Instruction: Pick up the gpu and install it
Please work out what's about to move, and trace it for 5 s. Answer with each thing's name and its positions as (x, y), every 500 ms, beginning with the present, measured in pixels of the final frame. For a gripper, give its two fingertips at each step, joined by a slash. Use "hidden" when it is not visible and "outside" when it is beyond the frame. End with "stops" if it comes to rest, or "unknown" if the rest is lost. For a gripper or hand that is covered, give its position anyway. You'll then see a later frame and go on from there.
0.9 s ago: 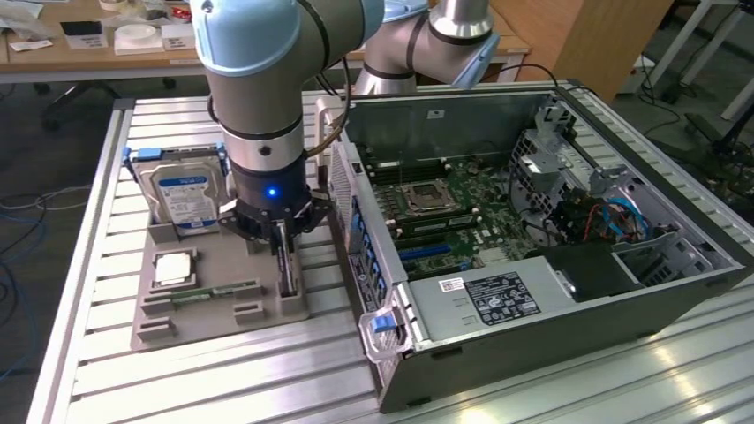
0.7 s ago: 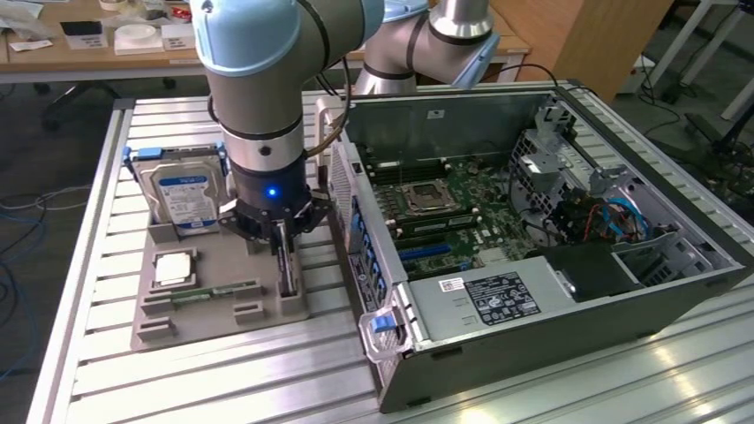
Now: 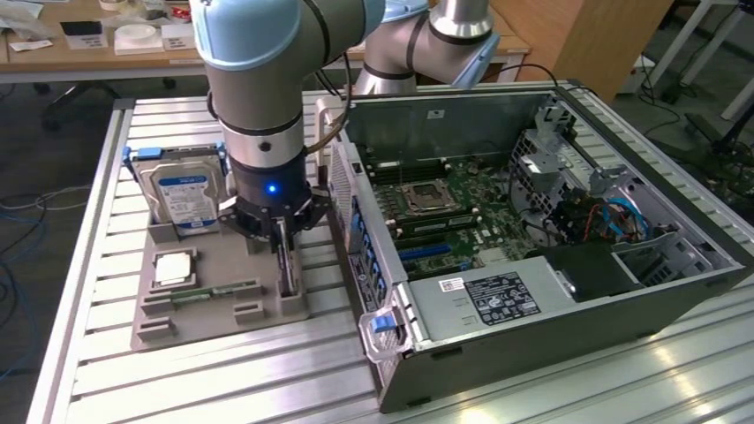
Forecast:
graphics card with metal bracket: (283, 246) (282, 239) (281, 231) (281, 222) (280, 212) (279, 203) (279, 194) (278, 185) (277, 175) (276, 166) (274, 158)
gripper: (291, 245)/(278, 246) (290, 238)/(277, 240) (290, 230)/(277, 232) (289, 221)/(276, 223) (288, 212)/(275, 214) (288, 202)/(273, 204) (287, 194)/(272, 196) (286, 187)/(271, 189) (285, 178)/(270, 180) (285, 170)/(269, 171) (284, 161)/(268, 163)

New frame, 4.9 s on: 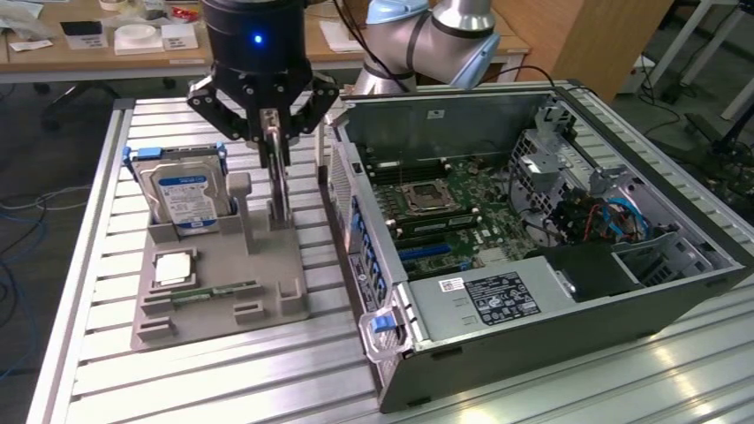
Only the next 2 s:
graphics card with metal bracket: (275, 159) (274, 153) (274, 148) (274, 142) (273, 139)
gripper: (284, 163)/(268, 164) (283, 155)/(267, 157) (283, 149)/(266, 150) stops

